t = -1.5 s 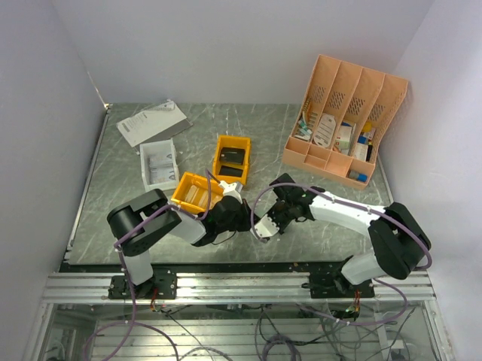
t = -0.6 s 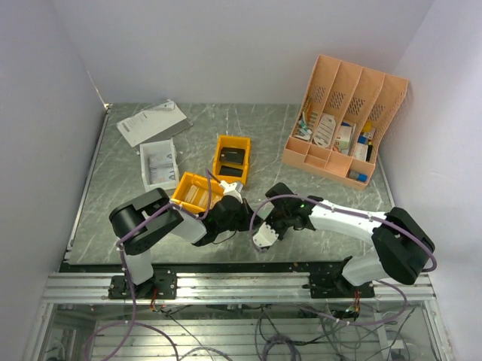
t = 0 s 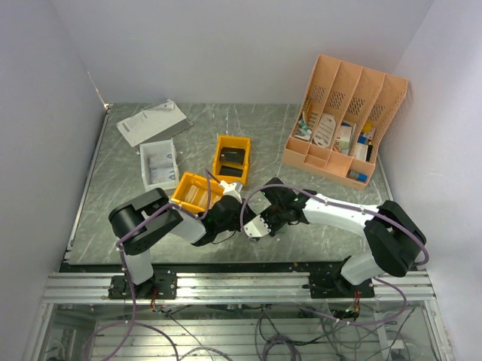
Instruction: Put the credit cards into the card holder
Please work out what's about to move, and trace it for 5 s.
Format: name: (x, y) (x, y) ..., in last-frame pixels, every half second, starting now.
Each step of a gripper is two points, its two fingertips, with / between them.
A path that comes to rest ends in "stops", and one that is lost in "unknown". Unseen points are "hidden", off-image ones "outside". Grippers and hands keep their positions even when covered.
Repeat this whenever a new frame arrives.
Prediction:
green card holder: hidden hidden (268, 224) (261, 214) (257, 205) (260, 206) stops
robot's left gripper: (262, 221)/(262, 221) (262, 221)/(262, 221) (255, 215)/(255, 215) (244, 220)/(244, 220) (246, 222)/(246, 222) (253, 214)/(253, 214) (252, 214)/(252, 214) (256, 210)/(256, 210) stops
robot's right gripper: (267, 223)/(267, 222) (270, 222)/(269, 221) (265, 213)/(265, 212) (250, 195)/(250, 194) (255, 183)/(256, 182) (263, 192)/(263, 191) (269, 190)/(269, 186) (268, 195)/(270, 188) (267, 194)/(269, 188) (266, 197)/(266, 194) (266, 194)/(266, 193)

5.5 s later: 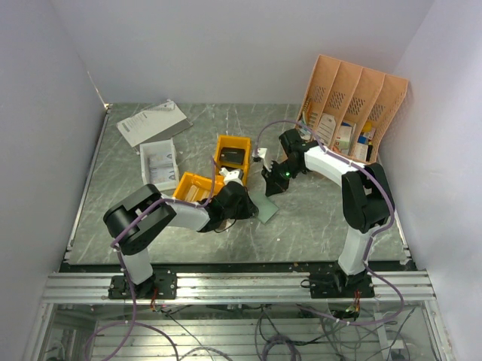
robot's right gripper: (266, 195)/(267, 193) (267, 196)/(267, 194) (269, 196)/(269, 194) (270, 196)/(271, 195) (270, 196)/(270, 195) (268, 203)/(268, 202) (264, 200)/(264, 199) (262, 202)/(262, 201) stops

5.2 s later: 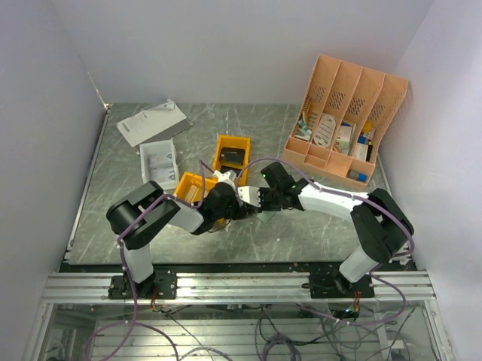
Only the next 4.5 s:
green card holder: (261, 207) (261, 207) (261, 207) (260, 210) (257, 219) stops
robot's left gripper: (256, 209)/(256, 209) (254, 208)/(254, 208) (252, 206)/(252, 206) (251, 206)/(251, 206) (250, 206)/(250, 206) (250, 199)/(250, 199) (238, 191)/(238, 191) (197, 142)/(219, 141) (192, 111)/(218, 113) (195, 115)/(221, 118)
robot's right gripper: (263, 206)/(263, 205) (263, 208)/(263, 206) (263, 208)/(263, 207) (261, 210)/(260, 203) (261, 206)/(262, 193) (262, 211)/(262, 210) (263, 216)/(263, 215) (287, 135)/(306, 109) (310, 92)/(342, 77) (314, 91)/(347, 81)

